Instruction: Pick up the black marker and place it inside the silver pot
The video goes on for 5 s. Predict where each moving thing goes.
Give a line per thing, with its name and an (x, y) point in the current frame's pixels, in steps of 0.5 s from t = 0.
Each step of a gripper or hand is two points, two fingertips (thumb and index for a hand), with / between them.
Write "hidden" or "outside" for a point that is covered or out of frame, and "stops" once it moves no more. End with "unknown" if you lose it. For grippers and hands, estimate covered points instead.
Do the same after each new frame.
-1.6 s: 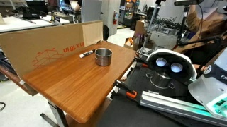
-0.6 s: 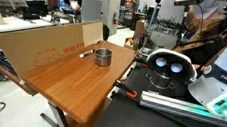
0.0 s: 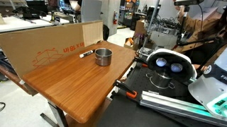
human hand holding controller: (178, 3)/(175, 2) (171, 8)/(167, 8) (163, 12)/(159, 13) (161, 17)/(157, 18) (160, 22)/(156, 22) (157, 28)/(152, 29) (155, 35)/(151, 36) (156, 38)/(152, 39) (157, 39)/(153, 40) (159, 43)/(155, 45) (160, 47)/(155, 48)
gripper: outside outside outside outside/(120, 3) (109, 3)/(112, 12) (101, 12)/(106, 20) (96, 21)/(102, 28) (90, 30)/(98, 35) (89, 34)/(97, 39) (89, 38)/(98, 43) (88, 44)/(98, 48)

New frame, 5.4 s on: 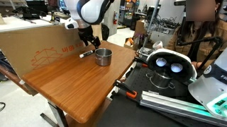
black and white marker: (87, 54) (87, 54) (87, 54) (87, 54) (87, 54) (87, 54) (87, 54) (87, 54) (87, 53) (86, 48) (89, 41)
human hand holding controller: (159, 48)/(155, 49) (161, 41)/(156, 43) (164, 34)/(160, 36) (166, 39)/(162, 40) (164, 42)/(160, 44) (162, 45)/(158, 47) (160, 48)/(156, 49) (160, 47)/(157, 49) (162, 45)/(158, 47) (165, 36)/(161, 38) (171, 32)/(166, 34)
gripper: (87, 45)/(97, 49) (86, 44)/(95, 48) (84, 37)/(93, 42) (90, 40)/(99, 45) (92, 44)/(101, 49) (90, 45)/(99, 49) (90, 46)/(98, 51) (92, 49)/(96, 51) (93, 49)/(95, 50) (91, 45)/(93, 46) (96, 38)/(97, 39)

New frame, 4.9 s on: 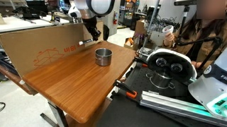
black and white marker: (88, 41) (96, 39) (101, 41) (106, 42) (110, 43) (110, 45) (108, 49) (106, 50) stops
human hand holding controller: (170, 33)/(166, 34) (175, 30)/(170, 32) (180, 26)/(175, 28) (184, 28)/(178, 30) (187, 30)/(181, 32) (186, 33)/(180, 34) (185, 36)/(179, 37) (185, 36)/(178, 38) (185, 35)/(179, 36) (186, 26)/(180, 28) (189, 13)/(182, 15)
gripper: (95, 39)/(96, 40) (103, 34)/(104, 36) (107, 35)/(109, 37) (111, 33)/(113, 35) (115, 36)/(117, 38) (115, 37)/(117, 39) (114, 40)/(116, 41) (109, 40)/(114, 43) (105, 37)/(116, 45) (104, 36)/(115, 44) (102, 28)/(114, 38)

